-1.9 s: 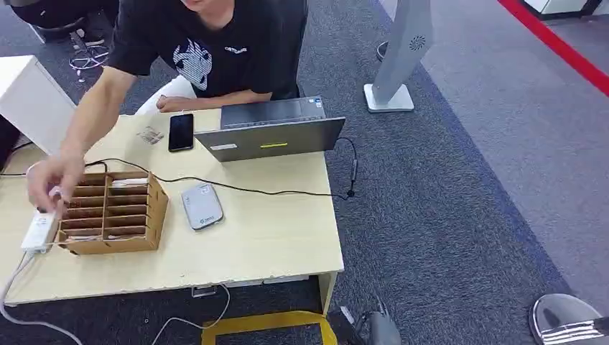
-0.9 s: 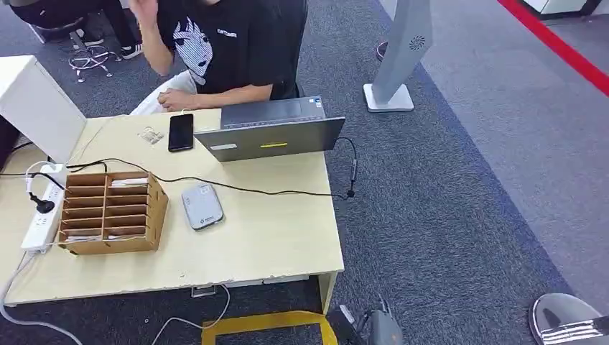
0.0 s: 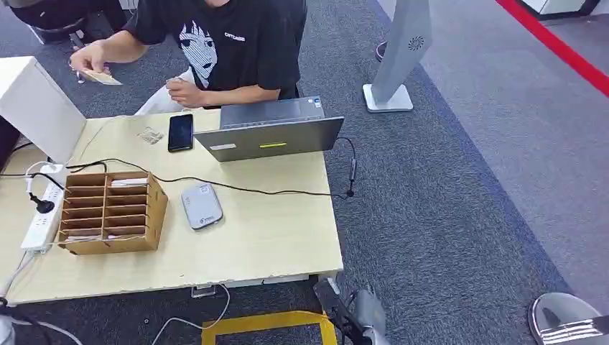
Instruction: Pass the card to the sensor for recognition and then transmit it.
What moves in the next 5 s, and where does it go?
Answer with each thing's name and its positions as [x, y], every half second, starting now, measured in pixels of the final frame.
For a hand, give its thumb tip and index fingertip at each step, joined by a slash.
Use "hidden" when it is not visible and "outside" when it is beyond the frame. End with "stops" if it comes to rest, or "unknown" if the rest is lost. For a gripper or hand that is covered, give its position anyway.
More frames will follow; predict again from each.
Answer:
tan printed card: [102, 77] [13, 127] [20, 123] [38, 123] [74, 129] [110, 136] [140, 146] [163, 163] [175, 173] [180, 178] [178, 182]
left robot hand: outside [13, 156]/[0, 145] [22, 143]/[8, 132] [41, 136]/[28, 125] [75, 139]/[64, 128] [108, 142]/[99, 131] [138, 151]/[130, 139] [161, 168]/[154, 155] [174, 178]/[167, 165] [179, 183]/[172, 171] [179, 187]/[171, 174]
right robot hand: [348, 299]/[367, 286] [346, 298]/[364, 284] [345, 297]/[363, 283] [344, 296]/[362, 283] [342, 296]/[361, 283] [341, 296]/[360, 284] [339, 297]/[358, 285] [337, 298]/[355, 287] [336, 296]/[353, 284] [336, 293]/[353, 279] [335, 290]/[351, 274]
human hand on the left: [100, 72]/[84, 74] [18, 118]/[9, 116] [31, 118]/[21, 113] [72, 114]/[63, 110] [153, 104]/[148, 105] [235, 95]/[233, 100] [286, 90]/[287, 97] [292, 91]/[293, 97] stops
human hand on the right: [175, 80]/[167, 85] [172, 82]/[165, 87] [171, 83]/[163, 88] [172, 83]/[165, 88] [178, 82]/[172, 86] [183, 80]/[178, 85] [188, 80]/[184, 85] [193, 82]/[188, 88] stops

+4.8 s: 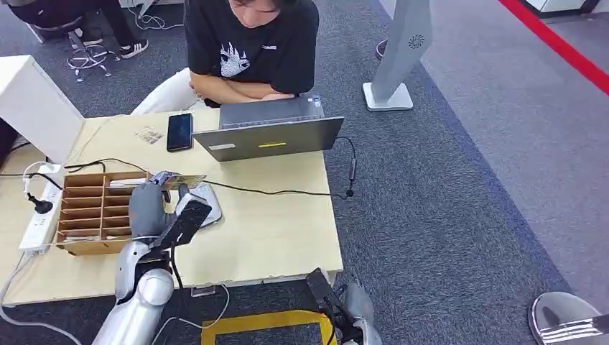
tan printed card: [183, 181] [173, 183] [173, 187] [198, 191] [203, 199] [208, 211] [208, 219] [199, 207] [100, 120] [30, 113] [43, 112]
grey card reader: [202, 206] [202, 206] [202, 208] [207, 217] [213, 221] stops
left robot hand: [183, 187]/[175, 174] [174, 189]/[165, 176] [173, 193]/[164, 181] [193, 197]/[187, 184] [196, 204]/[192, 191] [201, 217]/[198, 203] [203, 225]/[199, 210] [195, 213]/[191, 200] [100, 126]/[84, 113] [34, 121]/[17, 108] [45, 128]/[18, 112]
right robot hand: [336, 292]/[352, 275] [335, 287]/[349, 271] [333, 286]/[346, 270] [331, 286]/[345, 270] [332, 287]/[346, 271] [333, 287]/[346, 272] [333, 287]/[347, 272] [333, 288]/[347, 273] [337, 295]/[356, 281] [345, 296]/[363, 280] [347, 298]/[364, 283]
human hand on the left: [288, 94]/[290, 99] [271, 98]/[271, 103] [201, 128]/[194, 135] [200, 173]/[193, 181] [168, 134]/[161, 139] [149, 111]/[141, 114] [148, 112]/[140, 115] [148, 112]/[140, 115] [147, 100]/[142, 107] [51, 98]/[26, 100] [64, 101]/[56, 116]

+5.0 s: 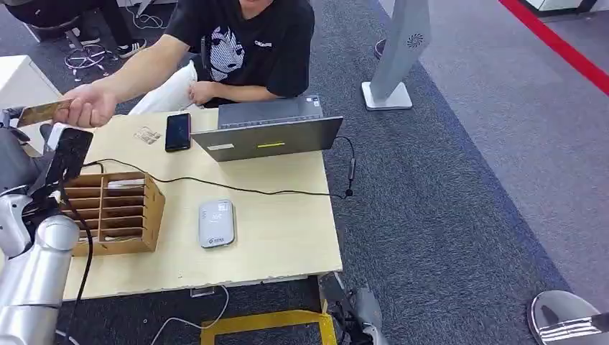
tan printed card: [43, 112] [138, 117] [129, 145] stops
left robot hand: [45, 128]/[18, 112] [69, 155]/[37, 80] [138, 193]/[91, 120] [109, 299]/[88, 230] [69, 305]/[44, 234] [31, 293]/[17, 227] [71, 254]/[50, 208] [100, 240]/[84, 195] [101, 257]/[102, 207] [103, 273]/[119, 220] [95, 290]/[112, 235]
right robot hand: [347, 298]/[364, 283] [348, 301]/[366, 287] [359, 315]/[377, 302] [372, 326]/[388, 315] [378, 323]/[396, 311] [375, 315]/[393, 302] [367, 308]/[385, 295] [362, 305]/[379, 292] [361, 304]/[378, 291] stops
human hand on the left: [64, 101]/[56, 116] [135, 108]/[126, 110] [138, 95]/[132, 101] [170, 105]/[164, 110] stops
human hand on the right: [194, 83]/[188, 91] [194, 82]/[188, 90] [179, 86]/[173, 93] [181, 98]/[174, 108] stops

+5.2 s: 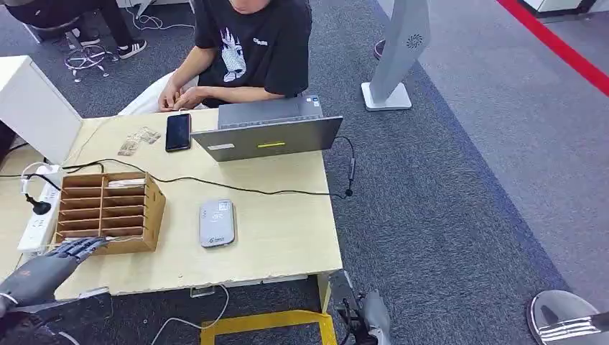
tan printed card: [124, 238] [124, 238] [124, 238] [124, 238] [124, 238] [124, 238] [124, 238] [124, 238] [116, 242] [110, 243] [90, 218]
left robot hand: [90, 296]/[107, 241] [95, 289]/[108, 237] [101, 282]/[109, 234] [112, 276]/[115, 232] [119, 270]/[120, 227] [120, 263]/[122, 220] [112, 260]/[114, 219] [113, 256]/[112, 213] [115, 250]/[119, 225] [114, 247]/[119, 233] [91, 223]/[93, 208]
human hand on the left: [172, 105]/[167, 110] [172, 105]/[167, 110] [172, 105]/[167, 110] [172, 105]/[167, 110] [172, 105]/[167, 110] [172, 105]/[167, 110] [172, 105]/[167, 110] [172, 105]/[167, 110] [172, 105]/[167, 110] [172, 105]/[167, 110] [152, 101]/[144, 107]

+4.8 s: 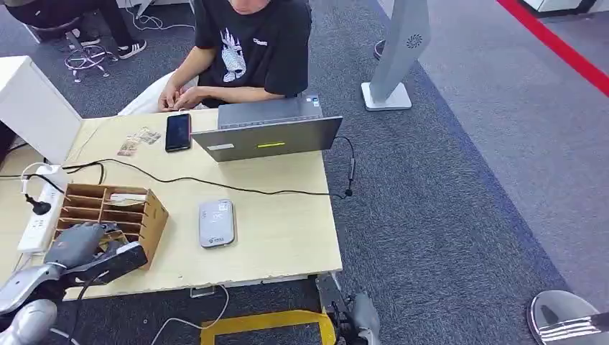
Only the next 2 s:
tan printed card: [110, 240] [59, 184] [10, 149] [4, 143] [16, 132]
left robot hand: [114, 246]/[118, 231] [56, 189]/[54, 175] [3, 157]/[0, 141] [0, 154]/[0, 138] [8, 139]/[4, 126]
human hand on the left: [172, 105]/[167, 110] [123, 96]/[111, 102] [41, 122]/[19, 142] [5, 133]/[0, 146] [29, 130]/[24, 143]

